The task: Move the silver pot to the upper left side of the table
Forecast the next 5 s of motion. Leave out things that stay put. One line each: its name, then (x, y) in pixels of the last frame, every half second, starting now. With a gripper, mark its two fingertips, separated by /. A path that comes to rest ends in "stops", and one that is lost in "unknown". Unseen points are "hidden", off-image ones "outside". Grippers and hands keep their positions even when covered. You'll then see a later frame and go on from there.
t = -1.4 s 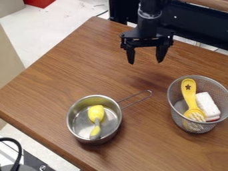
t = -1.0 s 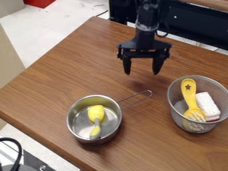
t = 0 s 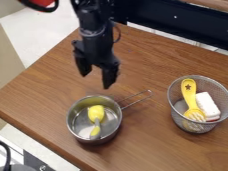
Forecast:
silver pot with wire handle: (95, 119) (91, 118) (88, 116) (88, 116) (90, 114) (92, 114) (105, 112) (101, 107) (102, 92) (111, 76) (129, 69)
yellow and grey spoon: (96, 121) (91, 120) (87, 120) (85, 119) (87, 116) (88, 116) (103, 114) (99, 109) (101, 93) (111, 76) (129, 69)
black robot gripper: (83, 76)/(107, 89) (84, 82)/(102, 97) (84, 87)/(98, 105) (85, 89)/(98, 107) (85, 85)/(99, 104) (87, 95)/(97, 106) (93, 111)/(98, 114) (89, 103)/(93, 106) (87, 93)/(91, 95) (91, 81)/(96, 82) (107, 72)/(112, 73)

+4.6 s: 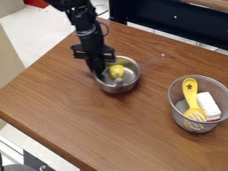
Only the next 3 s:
silver pot with wire handle: (117, 74) (132, 68) (143, 66) (142, 66) stops
yellow and grey spoon: (117, 74) (131, 68) (142, 66) stops
black robot gripper: (97, 78)/(101, 79) (110, 71)/(115, 71) (120, 69)/(125, 70) (117, 69)/(124, 70) (114, 69)/(124, 69) (105, 66)/(126, 66) (101, 58)/(127, 57)

